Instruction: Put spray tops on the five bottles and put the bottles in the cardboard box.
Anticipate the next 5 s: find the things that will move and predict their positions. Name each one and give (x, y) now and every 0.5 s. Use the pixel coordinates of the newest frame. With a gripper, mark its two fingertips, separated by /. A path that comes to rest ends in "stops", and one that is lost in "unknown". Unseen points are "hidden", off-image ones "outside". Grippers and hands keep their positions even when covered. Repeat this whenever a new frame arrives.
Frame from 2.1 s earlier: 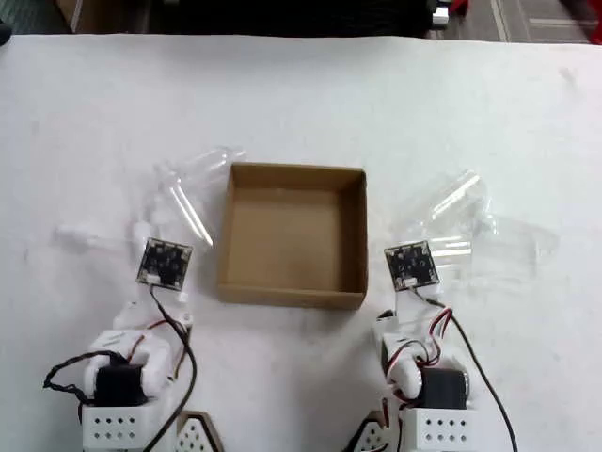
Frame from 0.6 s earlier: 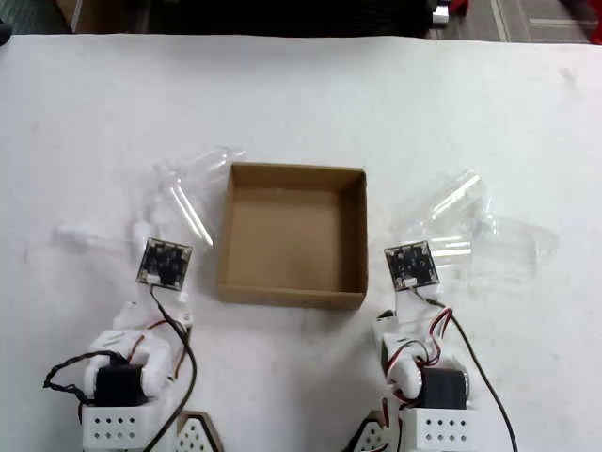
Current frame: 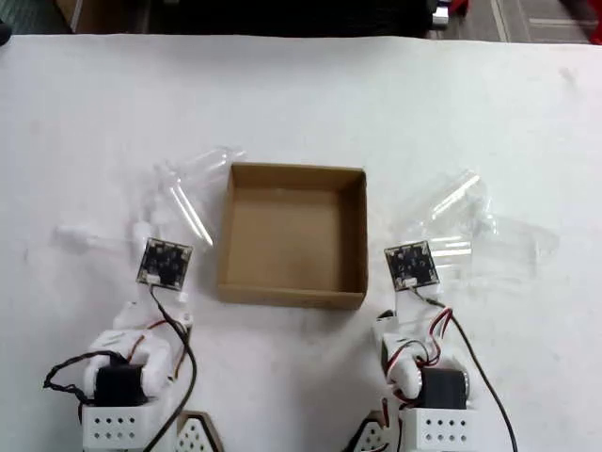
left gripper: (158, 318)/(167, 320) (158, 318)/(167, 320) (158, 318)/(167, 320) (162, 319)/(170, 321) (164, 317)/(173, 319) (135, 304)/(144, 305) (87, 284)/(96, 286) (40, 265)/(48, 266) (70, 226)/(77, 228) (151, 174)/(158, 179) (169, 143)/(178, 147)
right gripper: (390, 312)/(402, 311) (390, 312)/(402, 311) (390, 312)/(401, 311) (389, 312)/(401, 311) (389, 312)/(401, 311) (392, 312)/(403, 311) (396, 312)/(408, 311) (401, 312)/(412, 312) stops

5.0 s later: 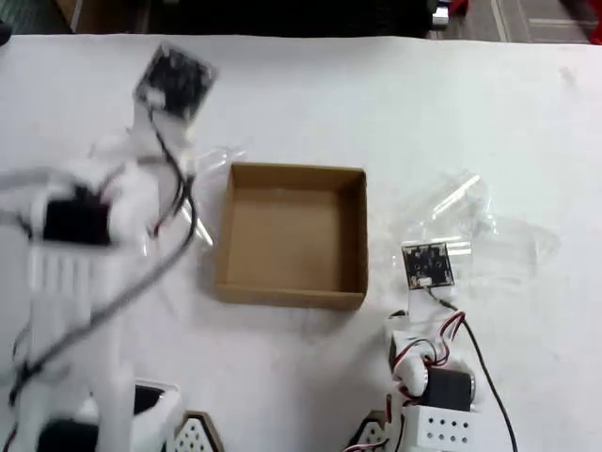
clear plastic bottle: (188, 208) (188, 208) (188, 208) (188, 208) (188, 208) (186, 209) (181, 212) (190, 206) (212, 179) (236, 164) (263, 167)
left gripper: (169, 143)/(178, 147) (157, 147)/(173, 149) (127, 156)/(184, 139) (142, 170)/(194, 152) (141, 174)/(188, 156) (138, 178)/(176, 162) (145, 180)/(168, 169) (162, 168)/(181, 159) (191, 129)/(213, 125) (222, 108)/(248, 109) (250, 122)/(273, 126)

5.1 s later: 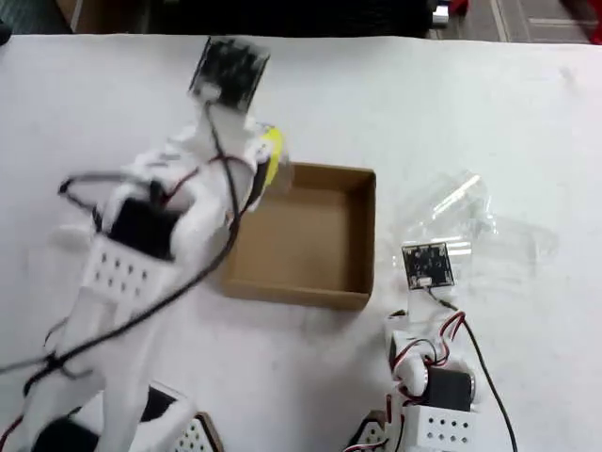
clear plastic bottle: (268, 168) (262, 181) (266, 178) (264, 178) (262, 180) stops
left gripper: (256, 124)/(278, 129) (260, 142)/(281, 147) (268, 136)/(289, 141) (267, 136)/(287, 141) (263, 137)/(283, 142) (259, 139)/(281, 145) (251, 142)/(285, 152) (243, 145)/(289, 160) (226, 136)/(280, 147) (200, 137)/(261, 145) (166, 191)/(226, 199)

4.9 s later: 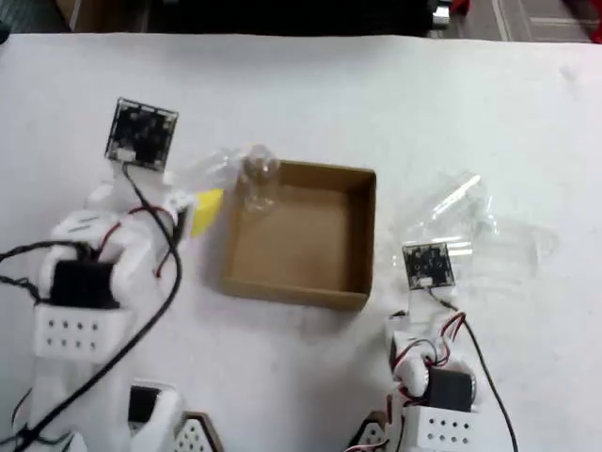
clear plastic bottle: (261, 182) (261, 182) (252, 181) (251, 184) (244, 190) stops
cardboard box: (300, 234) (300, 234) (288, 238) stops
left gripper: (162, 183)/(223, 190) (185, 226)/(241, 234) (196, 235)/(231, 239) (203, 257)/(229, 258) (205, 272)/(229, 273) (205, 277)/(241, 281) (205, 277)/(250, 283) (140, 231)/(195, 223) (24, 223)/(73, 194) (45, 250)/(85, 222) (50, 250)/(82, 228)

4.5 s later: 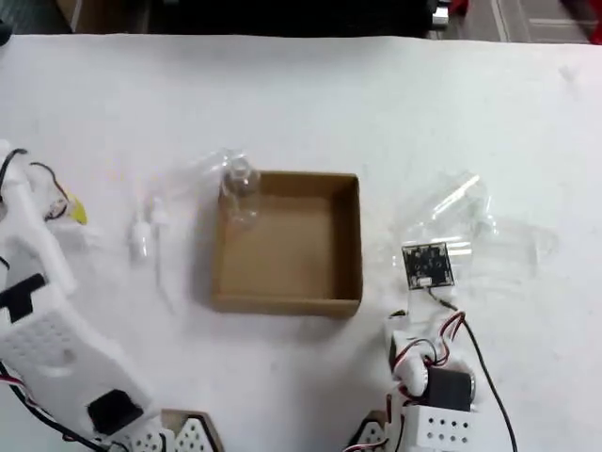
white spray top: (85, 238) (81, 241) (78, 244) (75, 246) hidden hidden (115, 111) (123, 123) (146, 117) (209, 70) (232, 64)
left gripper: (45, 250)/(85, 222) (50, 250)/(82, 228) (55, 250)/(79, 233) (64, 238)/(82, 225) (89, 174)/(111, 163) (107, 119)/(135, 110) (102, 100)/(137, 98) (109, 106)/(144, 108) (132, 97)/(166, 102) (196, 53)/(228, 58) (222, 48)/(250, 52)

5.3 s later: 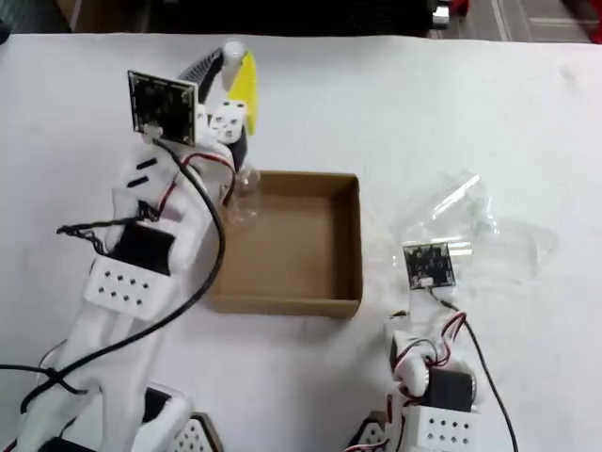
white spray top: (232, 63) (236, 72) (240, 81) hidden hidden (242, 158) stops
left gripper: (222, 47)/(250, 51) (226, 55)/(253, 60) (230, 65)/(257, 71) (230, 77)/(260, 81) (195, 101)/(228, 102) (113, 147)/(148, 140) (108, 205)/(143, 197) (122, 218)/(155, 210) (124, 218)/(157, 210) stops
right gripper: (403, 312)/(414, 312) (404, 312)/(416, 312) (406, 312)/(418, 312) (407, 312)/(419, 312) (407, 312)/(419, 312) (407, 312)/(419, 312) (407, 312)/(419, 312) (407, 312)/(419, 312) (407, 312)/(419, 312) (410, 312)/(422, 312) (417, 313)/(464, 321)

